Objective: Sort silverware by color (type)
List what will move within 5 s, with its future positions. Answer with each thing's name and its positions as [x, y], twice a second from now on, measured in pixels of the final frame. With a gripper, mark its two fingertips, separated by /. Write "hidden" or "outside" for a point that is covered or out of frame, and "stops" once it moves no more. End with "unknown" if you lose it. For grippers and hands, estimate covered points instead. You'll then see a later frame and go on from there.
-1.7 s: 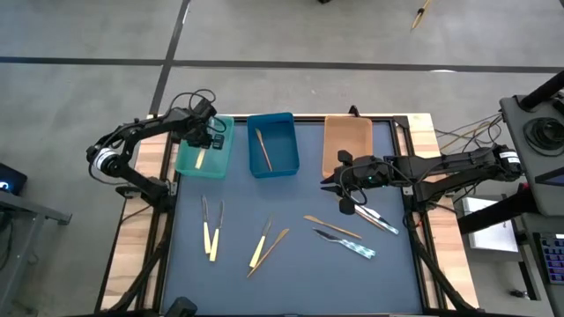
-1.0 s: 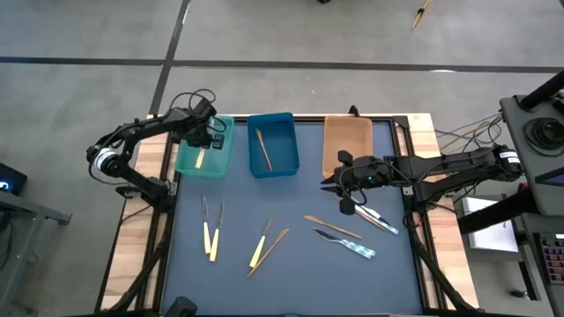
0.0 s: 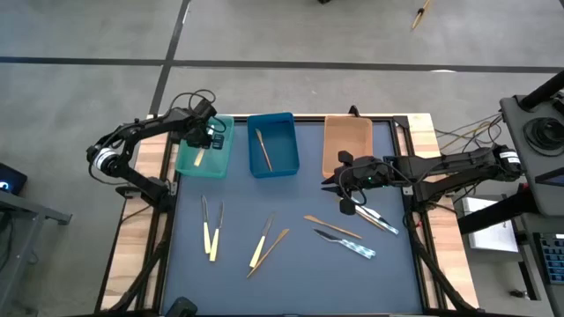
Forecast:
robot's left gripper: [203, 146]/[205, 146] [203, 146]/[205, 146] [202, 146]/[205, 147] [201, 146]/[207, 147] [200, 146]/[207, 147] [199, 145]/[206, 147] [204, 137]/[210, 139] [231, 139]/[237, 144] [249, 147]/[253, 153] stops
robot's right gripper: [322, 188]/[322, 185] [322, 188]/[322, 185] [322, 188]/[322, 185] [322, 188]/[322, 185] [322, 188]/[322, 185] [322, 188]/[322, 185] [322, 188]/[322, 185] [320, 182]/[321, 179] [340, 190]/[342, 188] [354, 196]/[356, 194] [358, 201]/[360, 198]

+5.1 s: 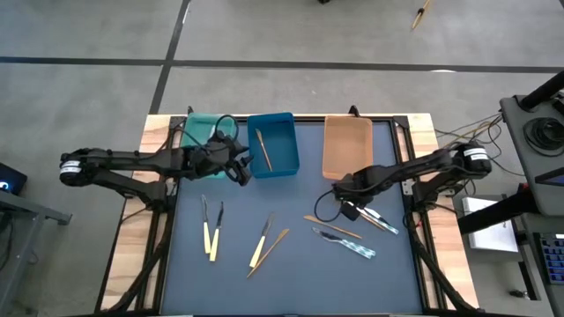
knife with blue-and-white patterned handle: [360, 203] [360, 203] [360, 203] [360, 203] [360, 203] [358, 203] [351, 197] [334, 193] [310, 204] [303, 210] [300, 211]
robot's left gripper: [249, 149]/[253, 155] [255, 148]/[259, 154] [261, 154]/[264, 161] [261, 154]/[264, 161] [261, 154]/[264, 161] [261, 154]/[264, 161] [261, 155]/[264, 162] [265, 166]/[266, 173] [266, 182]/[265, 190] [282, 200]/[278, 209] [303, 217]/[299, 225]
robot's right gripper: [358, 201]/[360, 199] [353, 202]/[358, 197] [350, 200]/[354, 194] [350, 200]/[353, 195] [349, 200]/[352, 196] [350, 199]/[350, 198] [346, 194]/[347, 193] [328, 190]/[329, 189] [302, 206]/[301, 205] [296, 211]/[296, 210] [298, 212]/[297, 211]

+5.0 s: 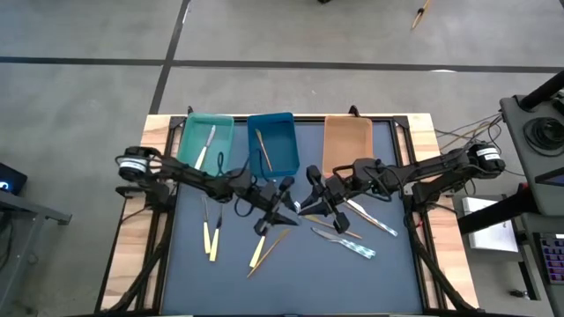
knife with blue-and-white patterned handle: [300, 211] [300, 212] [298, 211] [297, 199] [298, 189] [307, 182] [328, 161] [344, 145] [348, 146] [352, 148] [354, 151]
robot's left gripper: [303, 217]/[299, 225] [304, 223]/[302, 226] [305, 221]/[305, 221] [295, 197]/[295, 197] [289, 191]/[289, 191] [281, 178]/[282, 190] [260, 166]/[262, 181] [247, 161]/[249, 177] [245, 161]/[247, 177] stops
robot's right gripper: [298, 212]/[297, 211] [298, 213]/[298, 212] [299, 213]/[296, 207] [298, 200]/[296, 192] [295, 188]/[295, 187] [297, 185]/[297, 184] [320, 158]/[321, 157] [333, 134]/[334, 133] [335, 136]/[336, 135] [339, 137]/[339, 136] [342, 133]/[343, 133]

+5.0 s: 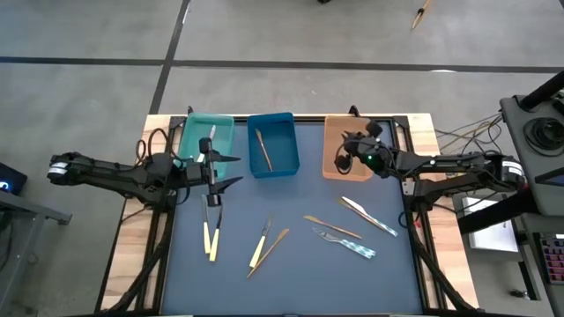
robot's left gripper: [241, 160]/[243, 176] [239, 157]/[242, 173] [239, 157]/[242, 173] [239, 157]/[242, 173] [239, 157]/[242, 173] [241, 159]/[243, 175] [256, 171]/[257, 184] [271, 196]/[271, 205] [269, 199]/[271, 207] [266, 190]/[268, 199] [266, 187]/[268, 196]
robot's right gripper: [342, 133]/[343, 133] [343, 134]/[344, 133] [345, 137]/[345, 136] [345, 138]/[346, 136] [344, 138]/[346, 136] [340, 137]/[342, 135] [323, 152]/[324, 150] [319, 181]/[320, 178] [321, 199]/[321, 196] [324, 217]/[325, 215] [347, 221]/[348, 218]

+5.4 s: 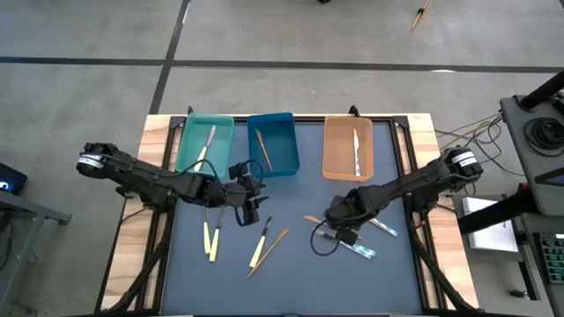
wooden knife: [332, 227] [332, 227] [332, 227] [332, 227] [332, 227] [332, 227] [332, 227] [332, 226] [332, 224] [331, 221] [314, 217]
robot's left gripper: [266, 187]/[268, 196] [266, 187]/[268, 196] [265, 182]/[267, 191] [265, 182]/[267, 191] [265, 182]/[267, 191] [264, 180]/[267, 188] [264, 180]/[267, 188] [264, 179]/[267, 188] [264, 179]/[267, 188] [262, 171]/[266, 180] [260, 164]/[263, 173]
robot's right gripper: [352, 221]/[353, 219] [351, 227]/[352, 224] [343, 230]/[344, 227] [340, 232]/[341, 230] [338, 232]/[341, 224] [334, 228]/[336, 220] [330, 228]/[333, 221] [328, 228]/[330, 221] [328, 225]/[328, 224] [327, 220]/[328, 220] [313, 217]/[313, 217]

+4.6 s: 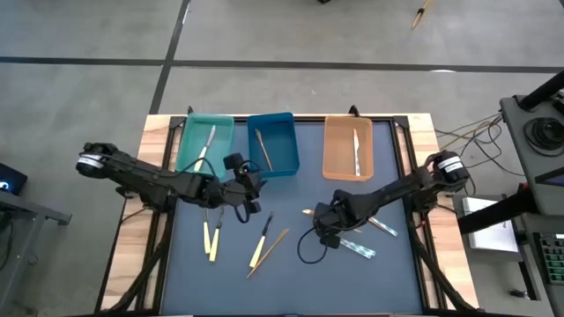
wooden knife: [331, 221] [310, 217] [285, 188] [275, 162] [266, 135] [266, 130] [270, 131] [271, 130] [267, 129] stops
robot's left gripper: [263, 170]/[266, 179] [258, 163]/[262, 172] [240, 155]/[245, 164] [231, 151]/[236, 160] [230, 150]/[234, 160] [230, 150]/[234, 159] [230, 150]/[234, 159] [231, 150]/[236, 160] [249, 132]/[253, 140] [251, 117]/[255, 123] [251, 111]/[256, 117]
robot's right gripper: [328, 219]/[328, 219] [308, 215]/[308, 214] [285, 187]/[285, 187] [268, 154]/[268, 154] [259, 136]/[260, 135] [263, 115]/[263, 115] [269, 121]/[269, 121] [270, 127]/[270, 127] [269, 125]/[269, 125] [264, 128]/[265, 128] [264, 127]/[264, 127]

